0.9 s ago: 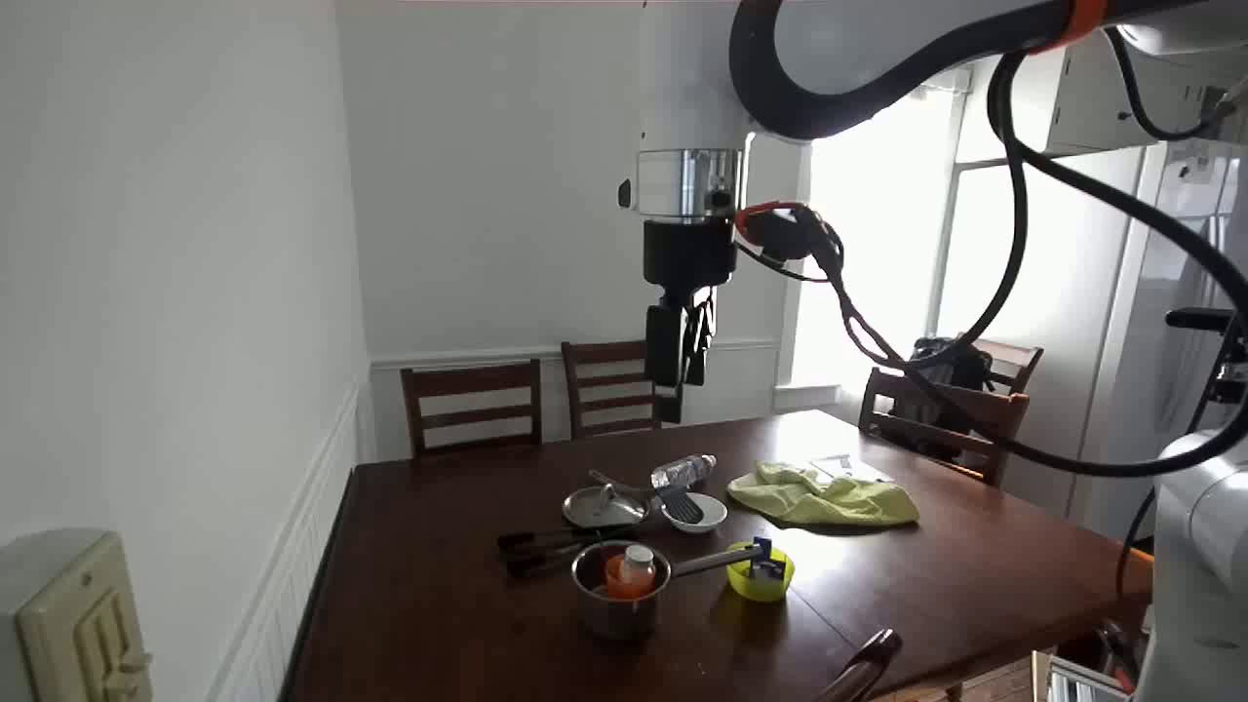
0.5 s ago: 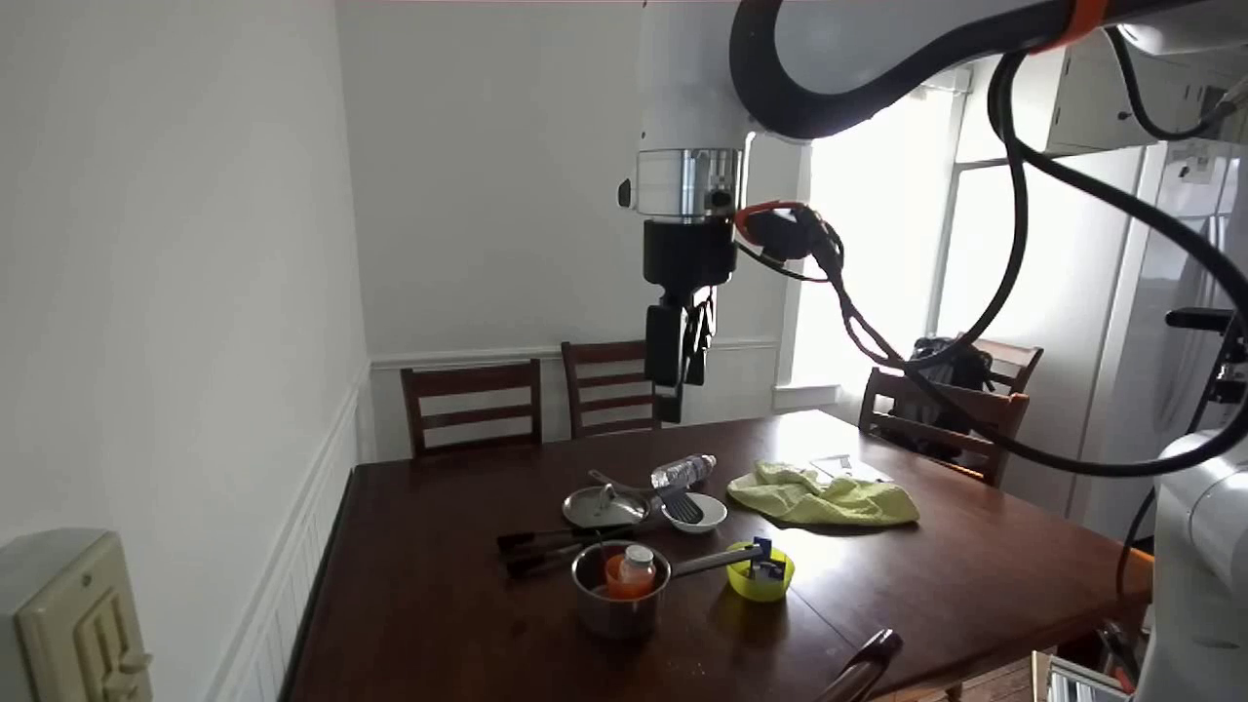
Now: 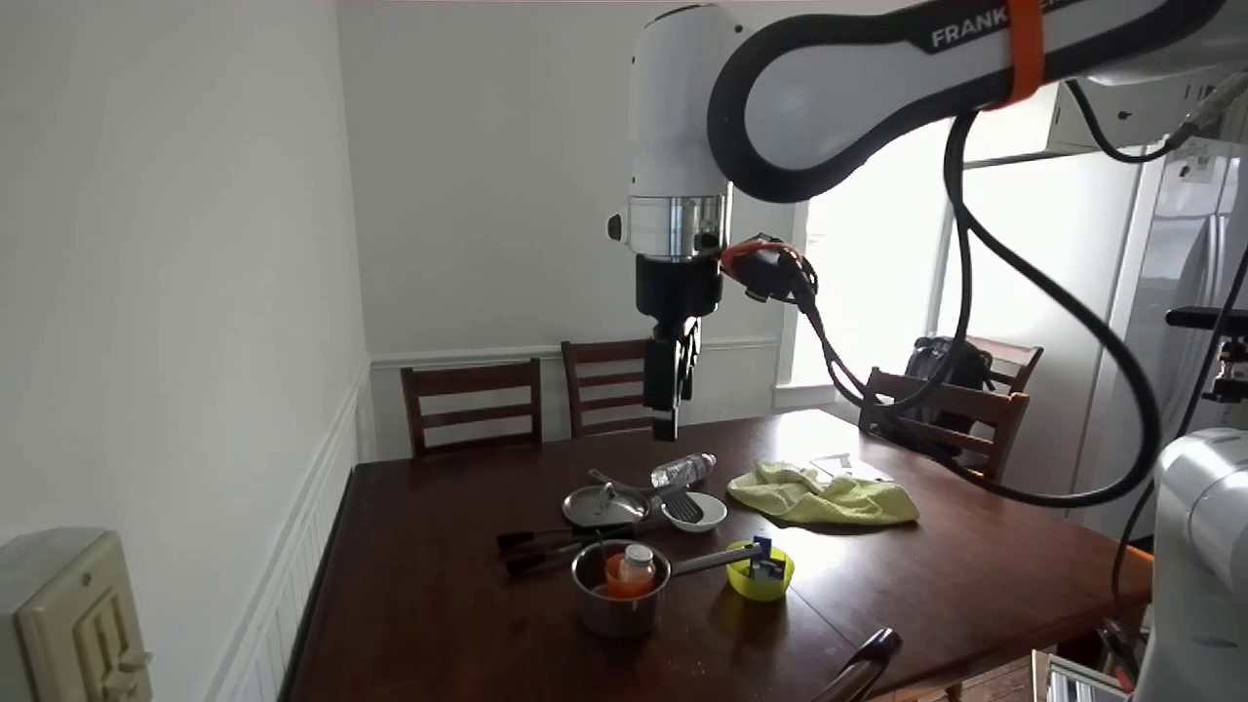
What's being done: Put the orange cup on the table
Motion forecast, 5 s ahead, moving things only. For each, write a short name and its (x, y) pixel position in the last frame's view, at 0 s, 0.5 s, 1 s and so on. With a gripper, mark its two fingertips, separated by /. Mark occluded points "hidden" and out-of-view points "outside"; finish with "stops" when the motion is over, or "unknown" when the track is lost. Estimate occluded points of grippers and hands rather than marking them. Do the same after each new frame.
gripper: (681, 395)/(664, 433) (680, 438)/(664, 476) (681, 454)/(661, 491) (679, 496)/(656, 532) (675, 500)/(654, 538) (661, 523)/(642, 565) (648, 537)/(633, 575) (629, 571)/(623, 587) (625, 571)/(619, 589) (622, 589)/(619, 596) (617, 588)/(616, 590)

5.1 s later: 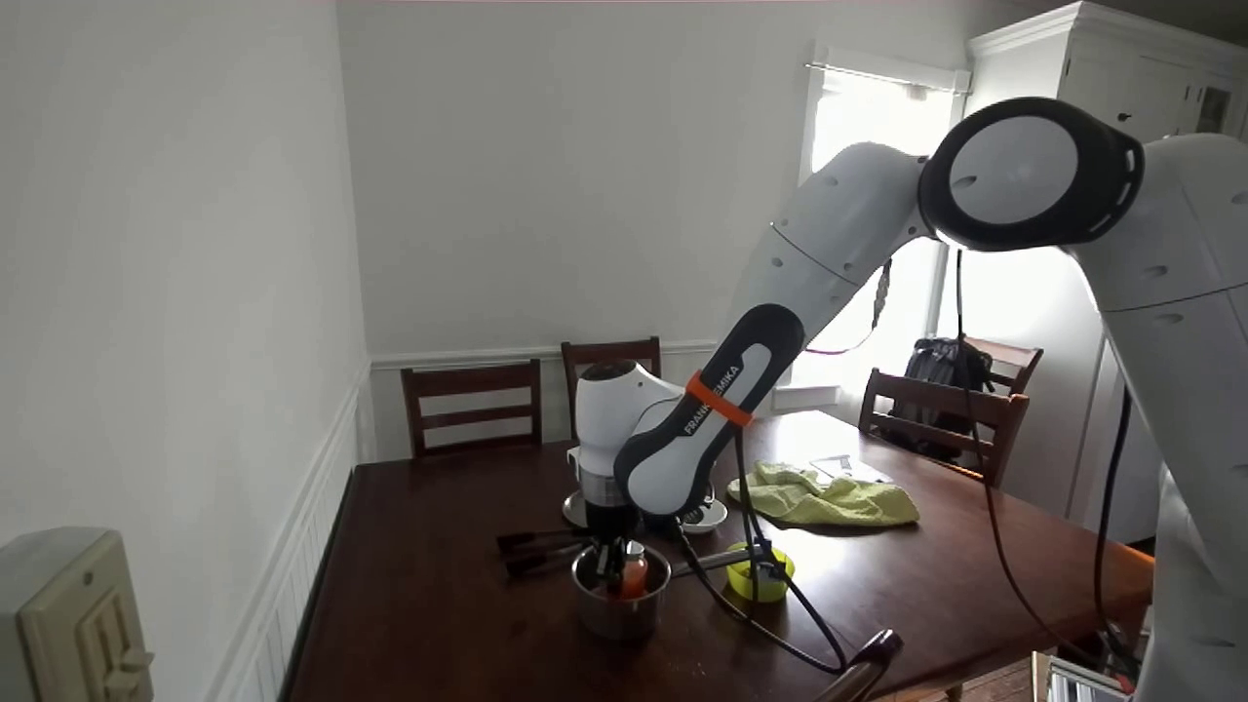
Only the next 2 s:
orange cup: (624, 587) (589, 528) (564, 537) (545, 579) (525, 620)
small white-capped bottle: (632, 575) (597, 515) (572, 522) (551, 563) (531, 603)
gripper: (615, 586)/(614, 588) (588, 523)/(587, 525) (543, 530)/(543, 532) (539, 606)/(539, 608) (521, 624)/(521, 627)

